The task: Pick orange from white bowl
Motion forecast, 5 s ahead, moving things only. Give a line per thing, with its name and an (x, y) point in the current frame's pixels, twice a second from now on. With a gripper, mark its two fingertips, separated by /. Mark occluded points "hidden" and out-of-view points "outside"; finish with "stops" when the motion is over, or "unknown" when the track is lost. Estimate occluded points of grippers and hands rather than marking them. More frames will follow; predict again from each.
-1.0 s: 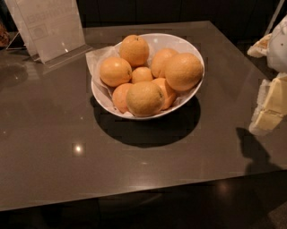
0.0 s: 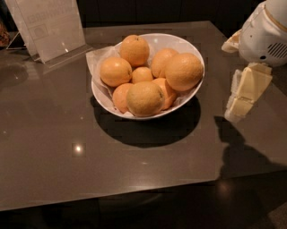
white robot gripper with yellow fingers: (230, 118)/(223, 48) (225, 115)/(219, 49) (219, 112)/(214, 49) (215, 109)/(210, 47) (205, 102)/(199, 42) (197, 98)/(191, 39) (191, 97)/(186, 41) (189, 99)/(185, 45) (186, 100)/(183, 49) (180, 98)/(179, 52) (177, 91)/(179, 55)

